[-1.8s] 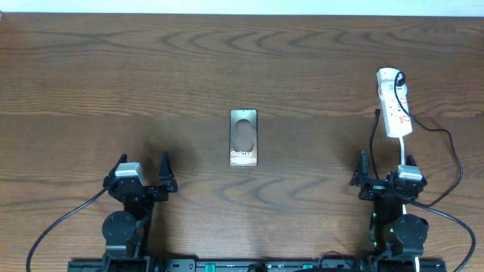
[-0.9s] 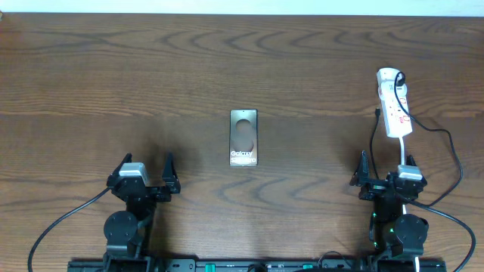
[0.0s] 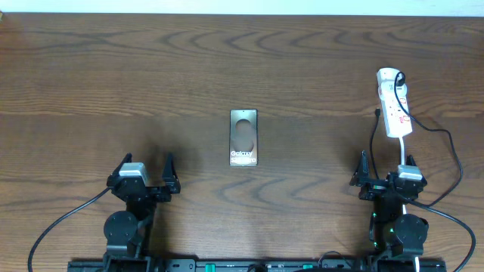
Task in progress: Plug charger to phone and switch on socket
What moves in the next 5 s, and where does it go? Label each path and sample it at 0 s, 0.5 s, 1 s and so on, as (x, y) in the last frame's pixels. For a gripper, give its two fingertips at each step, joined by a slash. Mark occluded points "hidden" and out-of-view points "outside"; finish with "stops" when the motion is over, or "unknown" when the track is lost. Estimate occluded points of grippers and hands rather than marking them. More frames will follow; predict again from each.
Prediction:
robot's left gripper: (132, 155)/(169, 154) (132, 155)/(169, 154) (132, 155)/(169, 154) (132, 155)/(169, 154) (131, 155)/(169, 154) (137, 155)/(173, 155) (147, 149)/(183, 151) (163, 137)/(198, 141) (192, 137)/(228, 147) (214, 123)/(249, 134) (218, 124)/(253, 136)

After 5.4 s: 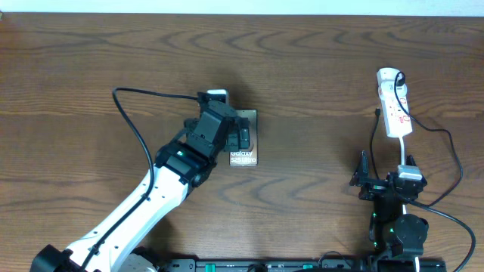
Galaxy smartphone: (244, 138) (244, 138) (244, 138) (244, 138) (244, 138) (244, 138) (244, 138) (243, 138) (242, 139) (239, 146) (241, 154)
robot's left gripper: (208, 122)/(244, 122) (216, 108)/(253, 109) (220, 129)/(254, 130) (226, 135)/(259, 137) (232, 134)/(264, 137) (227, 131)/(259, 134) (228, 133)/(260, 136) (228, 134)/(259, 135) (230, 135)/(256, 136) (227, 139)/(253, 140) (231, 152)/(257, 152)

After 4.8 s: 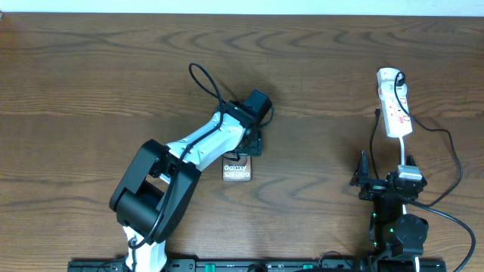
Galaxy smartphone: (237, 152) (245, 155) (244, 150) (234, 144) (231, 144) (231, 144) (230, 144) (230, 146) (231, 149) (236, 150) (246, 147)
robot's left gripper: (225, 147)/(251, 148) (233, 152)/(259, 150) (235, 147)/(260, 143) (218, 138)/(244, 135) (222, 142)/(243, 141) (211, 142)/(245, 142) (212, 143)/(245, 142) (218, 145)/(243, 145) (219, 149)/(244, 148) (224, 151)/(249, 148) (239, 151)/(260, 141)

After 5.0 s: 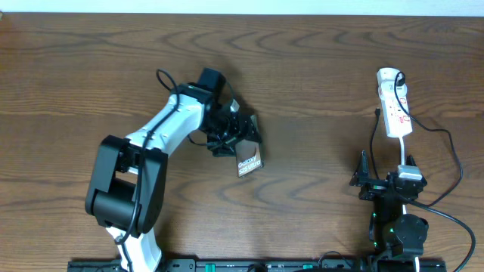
Galaxy smartphone: (246, 147) (255, 127) (258, 125) stops
robot's left gripper: (239, 151)/(260, 141) (249, 135)/(263, 116) (252, 135)/(265, 114) stops
robot's right gripper: (363, 152)/(406, 157) (363, 152)/(406, 157) (363, 152)/(406, 157) (364, 152)/(406, 157) (332, 161)/(360, 154) (330, 164)/(348, 162) (343, 139)/(369, 151) (261, 151)/(298, 158) (247, 140)/(278, 146) (248, 138)/(272, 143) (253, 133)/(271, 138)

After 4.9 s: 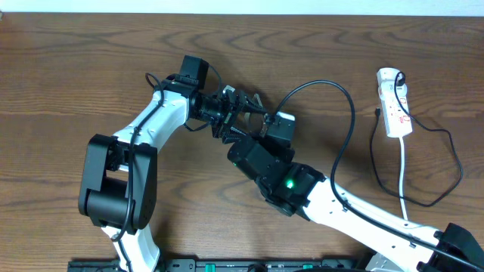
Galaxy smartphone: (259, 125) (259, 125) (260, 125) (261, 125) (269, 126) (316, 131) (284, 121) (227, 125) (207, 133) (214, 133) (213, 132)
robot's left gripper: (253, 134)/(265, 112) (253, 134)/(265, 112) (253, 134)/(265, 112) (253, 134)/(265, 112) (246, 132)/(260, 104) (211, 110)/(222, 87) (119, 133)/(153, 115) (102, 167)/(129, 135) (170, 140)/(179, 108) (195, 140)/(204, 114) (204, 137)/(210, 120)
robot's right gripper: (252, 134)/(270, 139) (252, 133)/(266, 137) (256, 134)/(259, 134) (257, 134)/(257, 134) (266, 134)/(266, 134) (311, 144)/(311, 144) (287, 135)/(288, 135) (225, 136)/(225, 136) (217, 144)/(217, 144) (221, 142)/(221, 142) (220, 140)/(220, 141)

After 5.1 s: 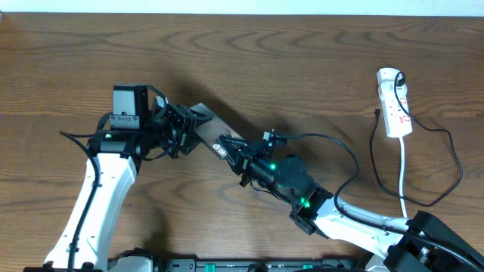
Galaxy smartphone: (213, 131) (213, 131) (212, 131) (195, 124) (222, 138) (241, 130) stops
black charger cable: (416, 144) (416, 144) (416, 144) (416, 144) (416, 144) (416, 144) (416, 144) (416, 144) (414, 143) (402, 142) (383, 147)
robot's left gripper: (205, 132)/(210, 117) (214, 126)/(216, 120) (211, 124)/(212, 122) (196, 119)/(196, 118) (223, 133)/(224, 132) (244, 125)/(244, 124) stops
robot's right gripper: (220, 140)/(220, 140) (222, 138)/(222, 138) (223, 133)/(220, 143) (225, 139)/(244, 149) (269, 146)/(297, 156) (322, 141)/(346, 154) (349, 123)/(368, 138) (357, 124)/(378, 139) (367, 115)/(384, 128) (359, 120)/(360, 121) (315, 137)/(315, 137)

